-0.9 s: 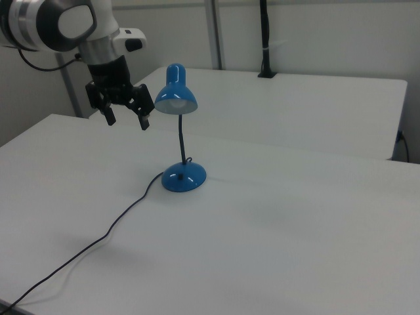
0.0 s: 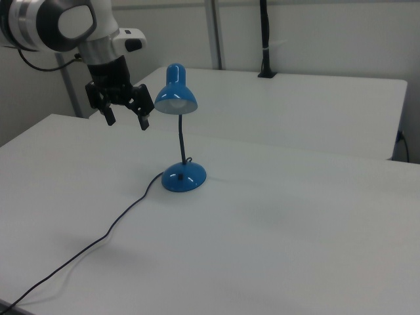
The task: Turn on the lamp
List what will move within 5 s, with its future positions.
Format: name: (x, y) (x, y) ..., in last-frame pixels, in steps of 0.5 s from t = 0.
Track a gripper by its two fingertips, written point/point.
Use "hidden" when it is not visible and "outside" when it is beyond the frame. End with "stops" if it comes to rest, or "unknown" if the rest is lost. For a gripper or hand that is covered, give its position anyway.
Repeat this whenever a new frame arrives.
gripper: (145, 127)/(114, 124) (147, 127)/(113, 127) (153, 140)/(118, 143) (160, 161)/(143, 162) (163, 172)/(163, 172) (171, 168)/(171, 168) (176, 170)/(176, 170) (178, 171)/(178, 171) stops

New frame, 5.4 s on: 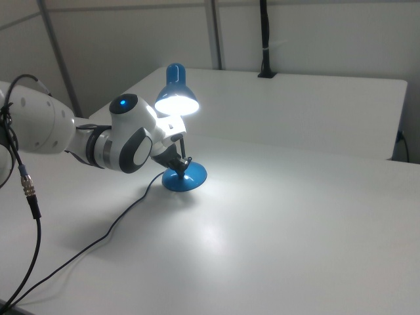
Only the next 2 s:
gripper: (183, 173)/(182, 173) (174, 172)/(173, 172) (155, 169)/(144, 167) (147, 137)/(117, 132) (147, 122)/(118, 117)

